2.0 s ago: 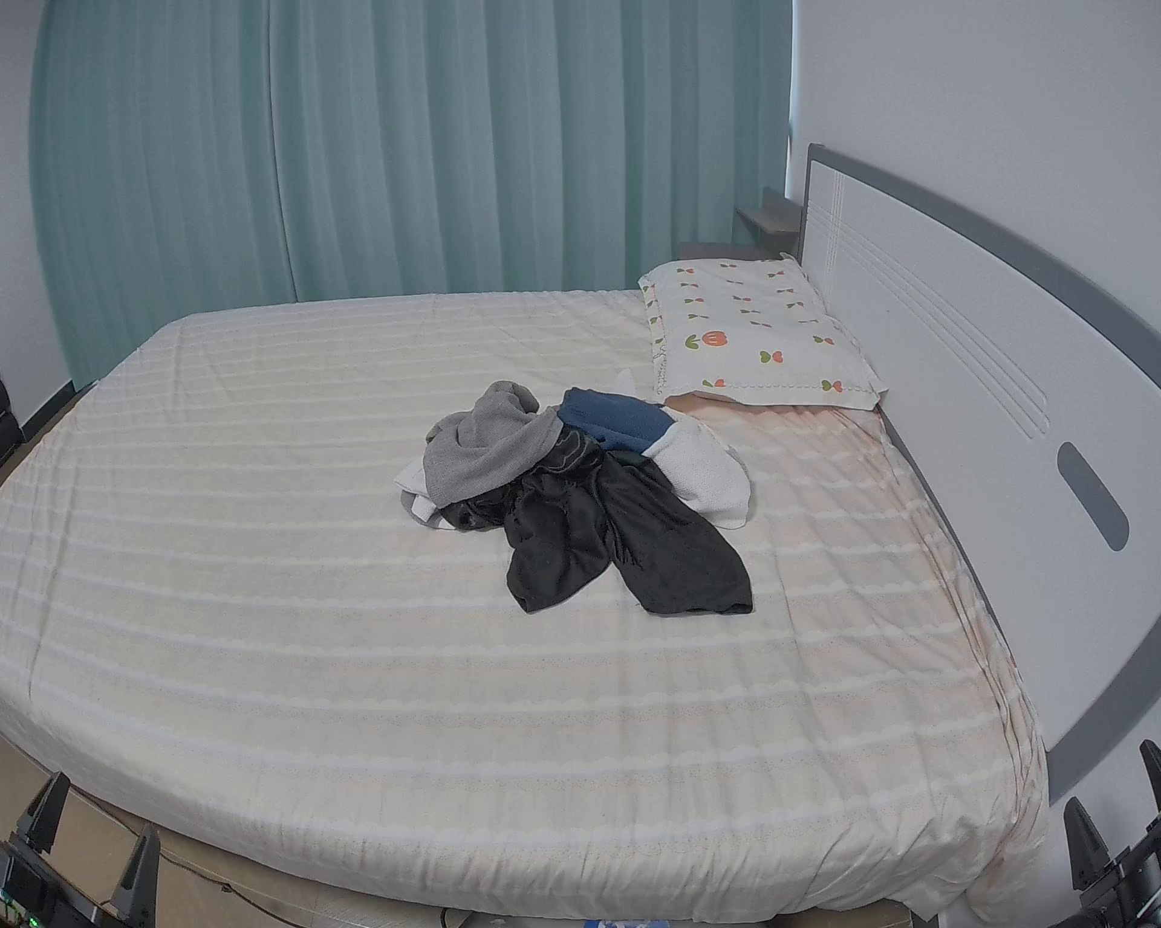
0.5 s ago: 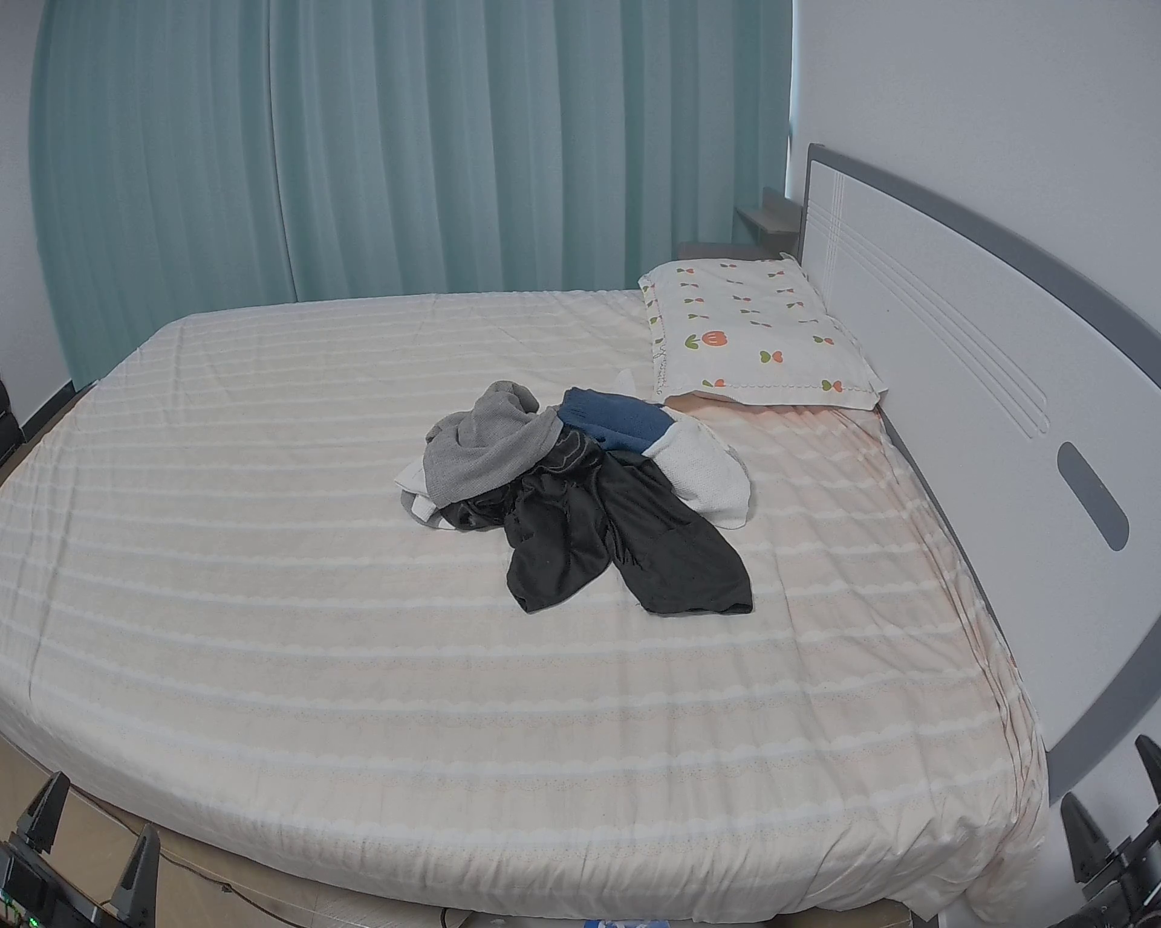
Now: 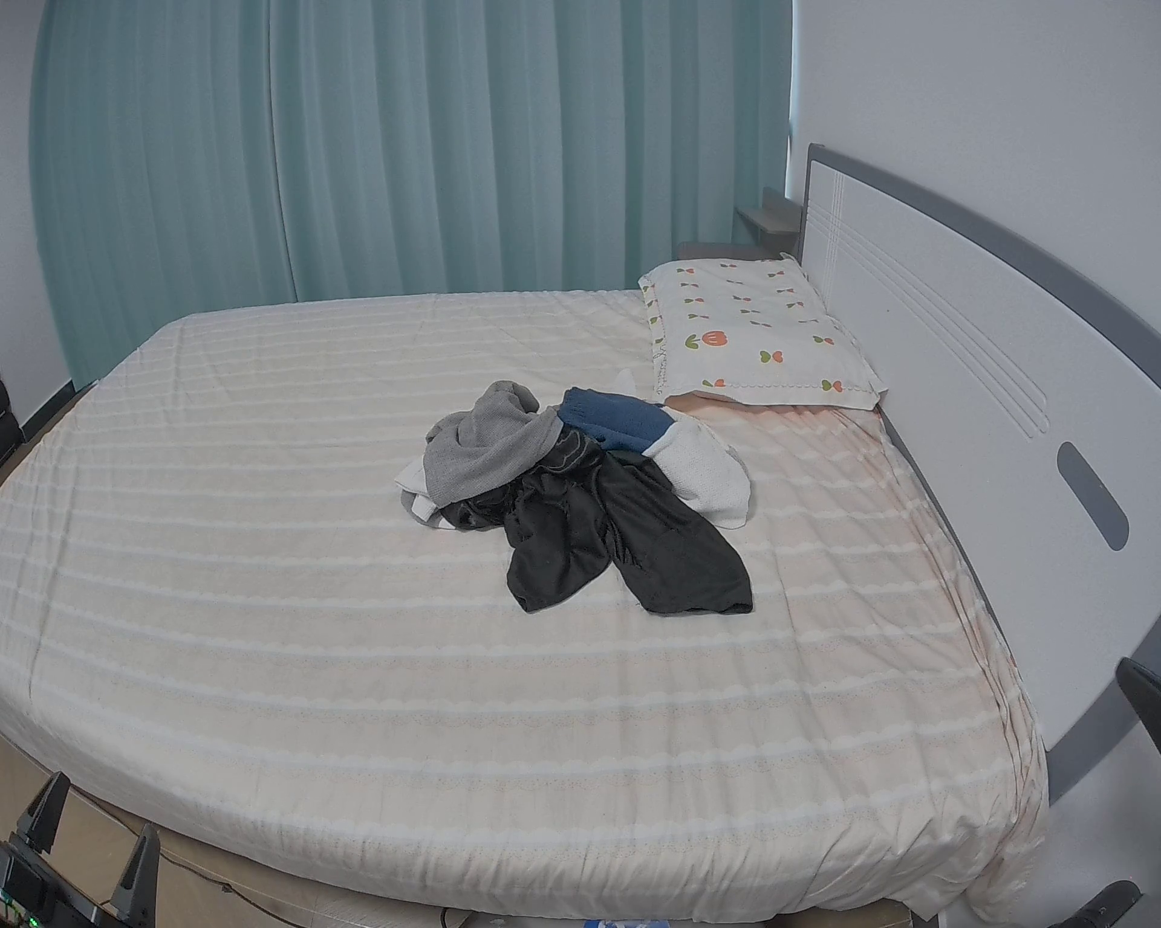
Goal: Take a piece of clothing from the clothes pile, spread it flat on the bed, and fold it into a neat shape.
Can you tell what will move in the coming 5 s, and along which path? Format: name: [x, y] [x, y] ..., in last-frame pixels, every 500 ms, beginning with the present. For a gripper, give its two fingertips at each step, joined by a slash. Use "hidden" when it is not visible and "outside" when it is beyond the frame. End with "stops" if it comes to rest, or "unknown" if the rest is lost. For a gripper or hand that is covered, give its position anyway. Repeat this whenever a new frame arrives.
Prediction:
black T-shirt: [624, 536] [624, 536] [624, 536] [624, 536] [620, 536] [616, 537] [617, 543] [637, 569] [648, 576] [666, 560] [663, 550]
robot's left gripper: [65, 775]/[149, 827] [65, 775]/[149, 827] [65, 775]/[149, 827] [65, 775]/[149, 827] [65, 775]/[149, 827] [65, 775]/[149, 826] [65, 775]/[149, 827] [66, 775]/[151, 828] outside/[62, 726] [145, 615]/[228, 650] [344, 615]/[435, 634]
robot's right gripper: [1127, 646]/outside [931, 553]/[993, 541] [756, 515]/[826, 539] [708, 536]/[770, 571] [687, 550]/[748, 582] [696, 582]/[701, 584] [708, 597]/[712, 599] [749, 630]/[753, 633] [763, 574]/[767, 578] [751, 442]/[755, 447] [734, 397]/[738, 402]

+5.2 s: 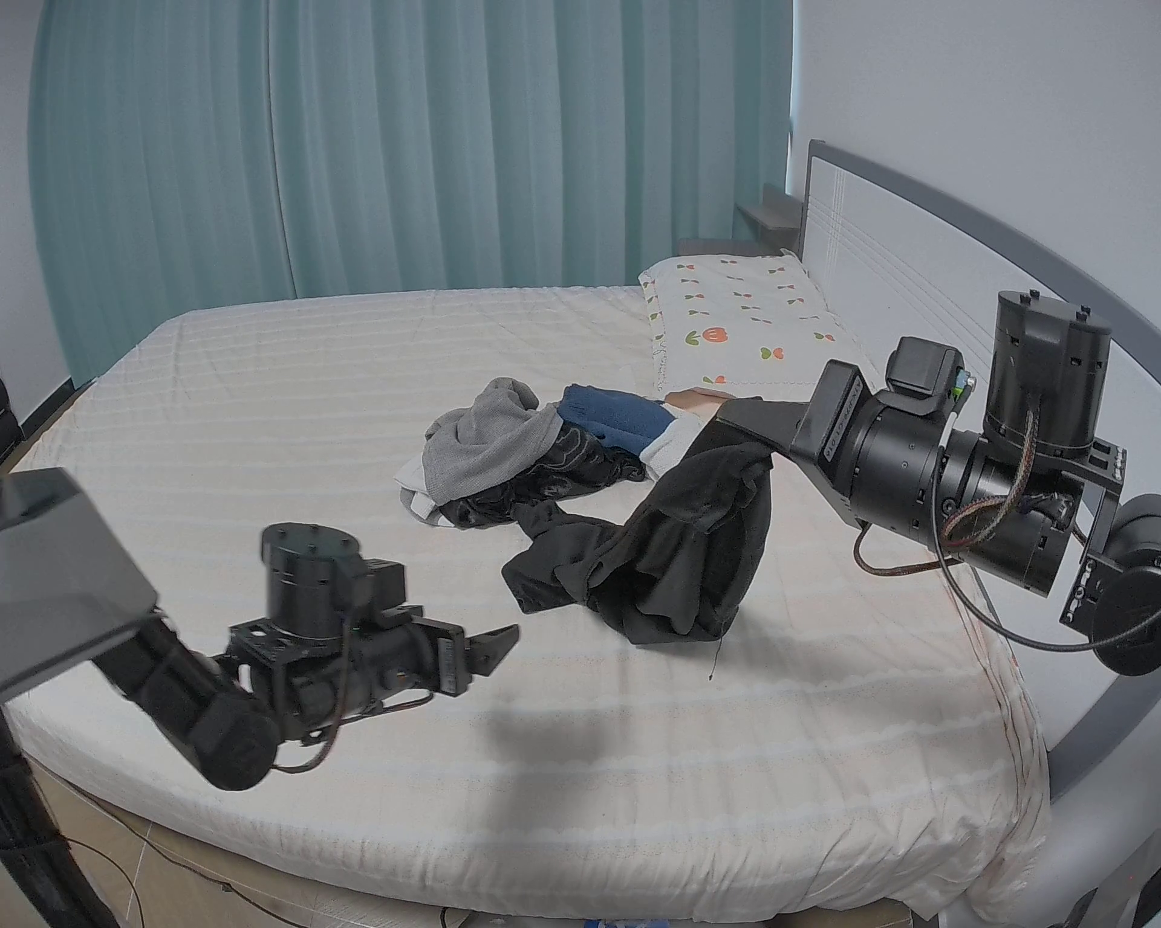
black T-shirt: [662, 546] [660, 546] [665, 533] [696, 501] [695, 522] [673, 602] [637, 624] [630, 627] [623, 630] [618, 620] [621, 616]
robot's left gripper: [426, 610]/[518, 628] [512, 585]/[601, 596] [528, 550]/[612, 549] [536, 580]/[614, 573] [549, 608]/[555, 607] [496, 611]/[503, 608] [452, 563]/[459, 560] [477, 651]/[483, 648] [477, 667]/[482, 662] [475, 669]/[479, 665] [449, 658]/[453, 653]
robot's right gripper: [731, 396]/[736, 401] [729, 403]/[733, 408] [722, 371]/[727, 377] [796, 259]/[799, 266] [799, 310]/[803, 316] [783, 439]/[787, 444] [788, 532]/[791, 536] [783, 586]/[786, 590] [780, 606]/[783, 610] [785, 600]/[788, 604] [775, 598]/[778, 601]

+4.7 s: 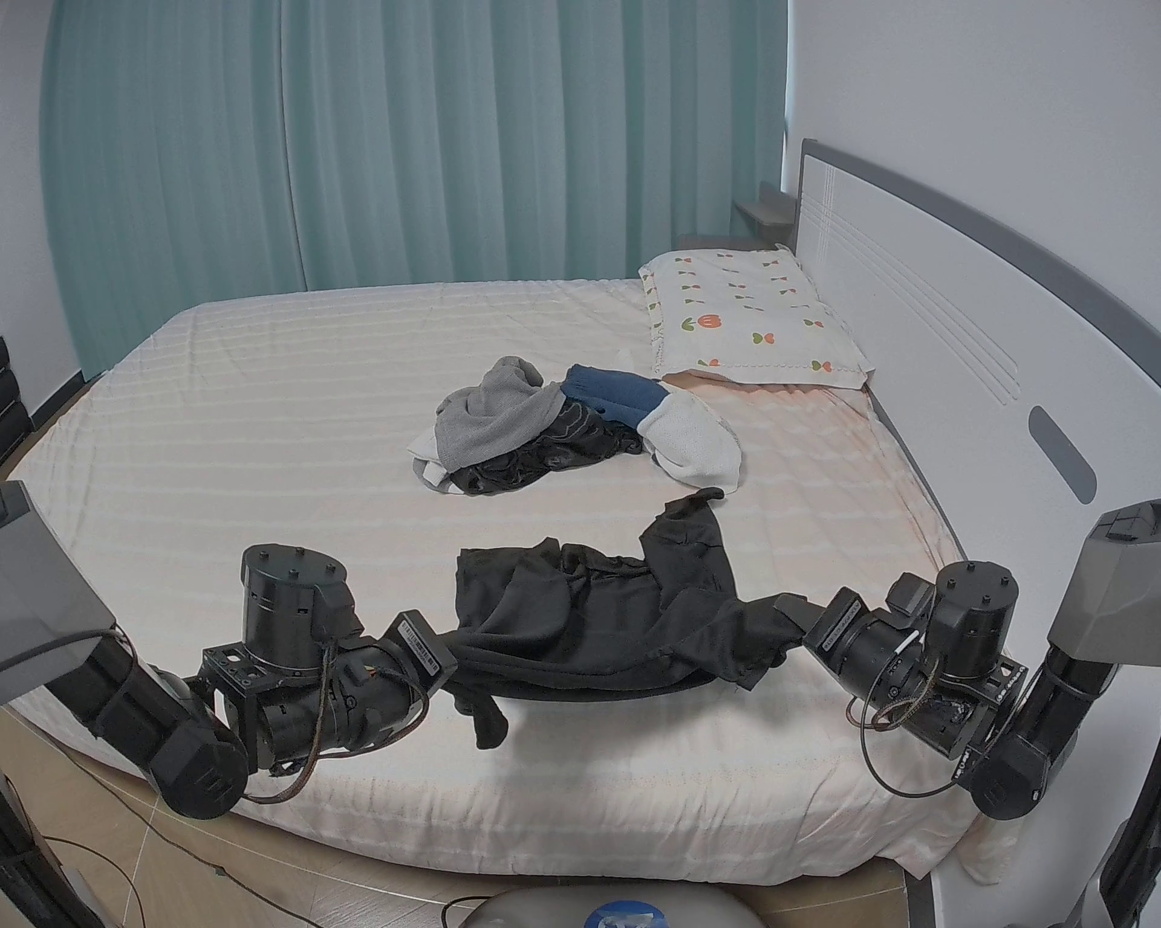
black T-shirt: [617, 613] [624, 618] [628, 625] [631, 640] [633, 653] [632, 663] [633, 670] [637, 674] [640, 674] [639, 641] [657, 599]
robot's left gripper: [465, 657]/[469, 652] [440, 673]/[444, 668] [429, 661]/[432, 655] [423, 657]/[426, 651] [421, 657]/[424, 651] [421, 657]/[424, 651] [421, 657]/[424, 651] [422, 660]/[426, 654] [430, 661]/[434, 655] [427, 642]/[430, 636] [387, 545]/[391, 539]
robot's right gripper: [785, 593]/[788, 596] [774, 602]/[777, 605] [780, 577]/[783, 580] [770, 573]/[773, 577] [764, 559]/[767, 562] [762, 554]/[765, 558] [764, 555]/[767, 558] [767, 556]/[770, 560] [773, 576]/[777, 580] [811, 549]/[814, 552] [903, 437]/[906, 441]

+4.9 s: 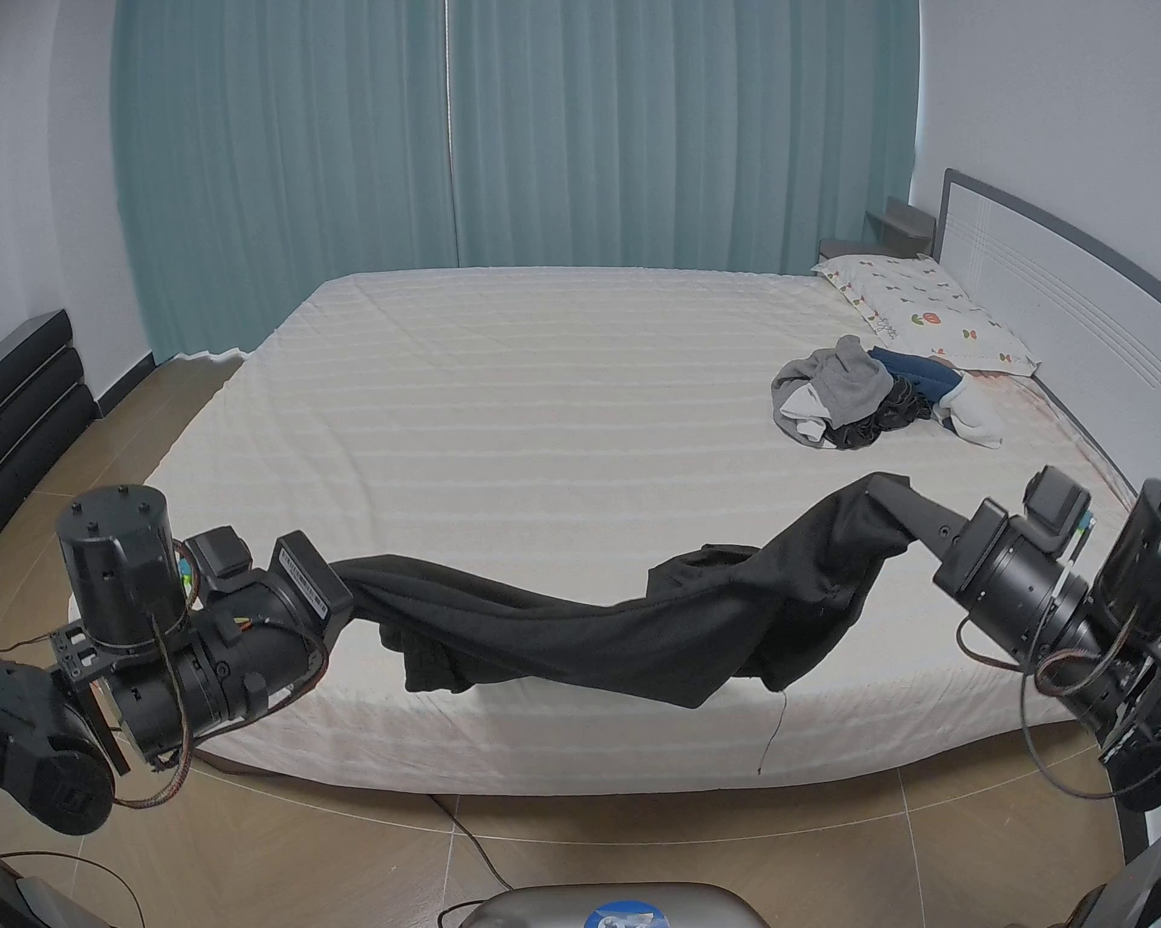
black T-shirt: [649, 611] [688, 550] [727, 489] [717, 491] [699, 508] [679, 559] [675, 616] [672, 634] [669, 642] [669, 640] [668, 631]
robot's left gripper: [394, 568]/[397, 562] [357, 436]/[362, 428] [365, 360]/[370, 352] [428, 389]/[433, 382] [473, 410]/[477, 404] [493, 458]/[497, 453] [472, 541]/[525, 490] [431, 553]/[482, 494] [422, 578]/[474, 518] [411, 636]/[465, 572] [409, 667]/[457, 600]
robot's right gripper: [885, 471]/[887, 474] [1046, 229]/[1047, 237] [1048, 101]/[1050, 108] [937, 104]/[941, 109] [895, 178]/[899, 182] [856, 291]/[860, 295] [791, 397]/[843, 431] [795, 415]/[851, 447] [801, 449]/[858, 481] [836, 527]/[887, 569] [870, 587]/[900, 642]

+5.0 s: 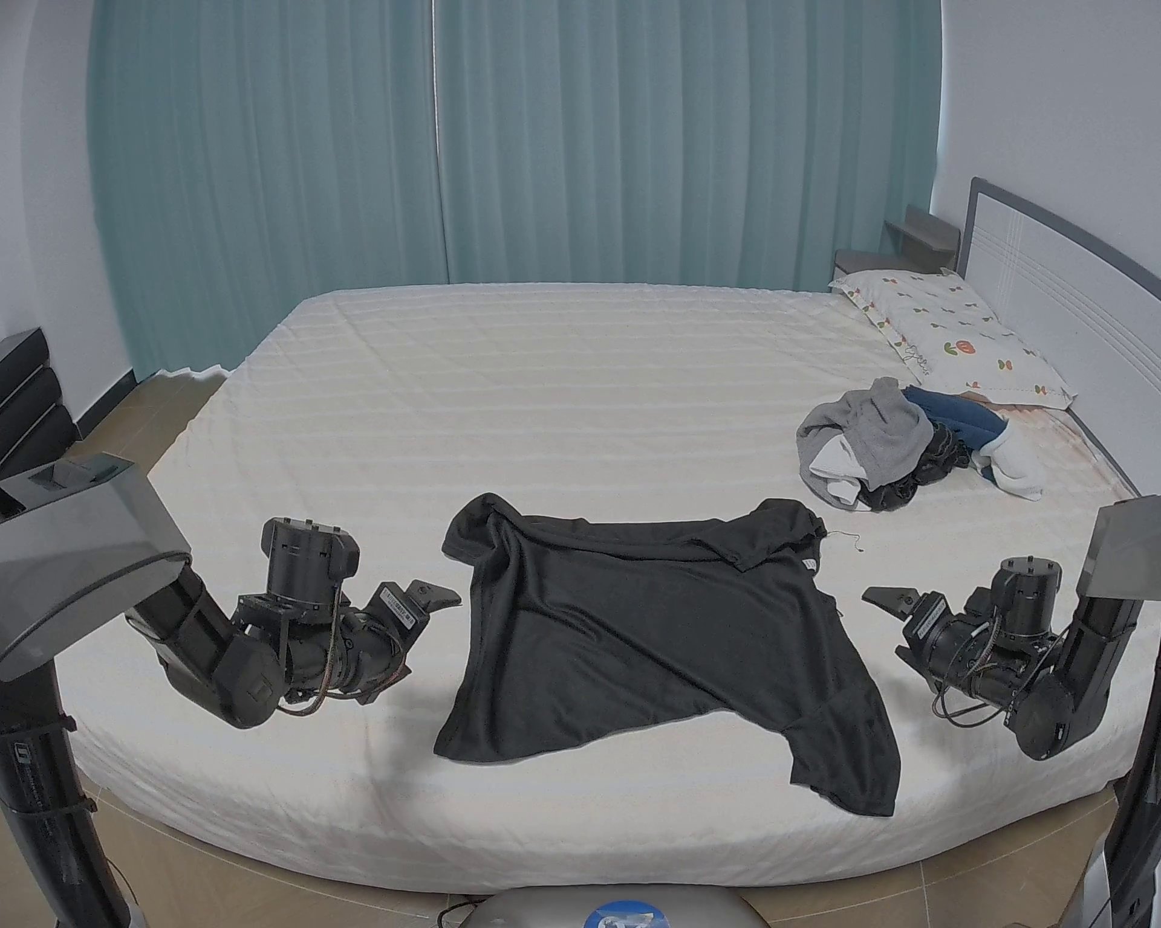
black T-shirt: [668, 631] [666, 598] [666, 596] [666, 596] [664, 598] [657, 604] [652, 612] [650, 625] [648, 640] stops
robot's left gripper: [409, 667]/[457, 600] [418, 700]/[475, 644] [437, 700]/[498, 648] [438, 698]/[499, 651] [453, 694]/[457, 692] [399, 703]/[402, 701] [379, 702]/[383, 700] [364, 730]/[368, 728] [345, 754]/[349, 753] [350, 762]/[367, 756] [331, 752]/[403, 717]
robot's right gripper: [870, 587]/[900, 642] [867, 625]/[895, 680] [865, 625]/[893, 679] [868, 617]/[895, 671] [872, 635]/[906, 681] [864, 675]/[904, 713] [864, 694]/[876, 703] [903, 714]/[905, 715] [919, 719]/[922, 720] [898, 728]/[917, 735] [888, 664]/[918, 711]

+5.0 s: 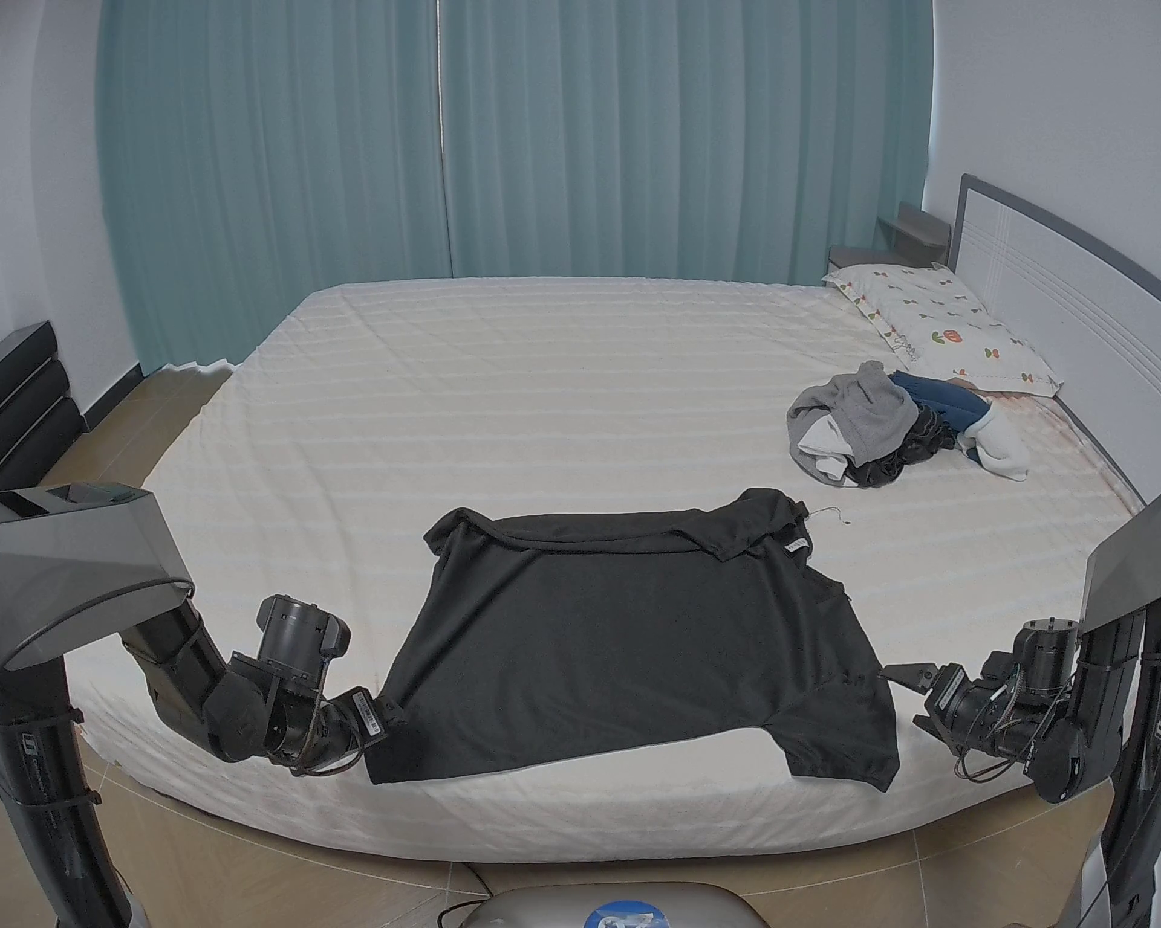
black T-shirt: [642, 645] [642, 643] [606, 649] [603, 672] [600, 696] [599, 710] [600, 718] stops
robot's left gripper: [331, 752]/[403, 717] [358, 742]/[424, 696] [362, 731]/[426, 683] [360, 710]/[417, 654] [360, 694]/[411, 632] [360, 701]/[411, 640] [355, 695]/[405, 633] [358, 620]/[404, 557] [363, 595]/[412, 543] [371, 604]/[414, 560] [367, 537]/[370, 533]
robot's right gripper: [888, 664]/[918, 711] [870, 641]/[891, 698] [869, 644]/[891, 701] [862, 650]/[886, 706] [855, 658]/[880, 713] [853, 661]/[878, 716] [853, 661]/[878, 717] [849, 666]/[874, 722] [844, 673]/[872, 728] stops

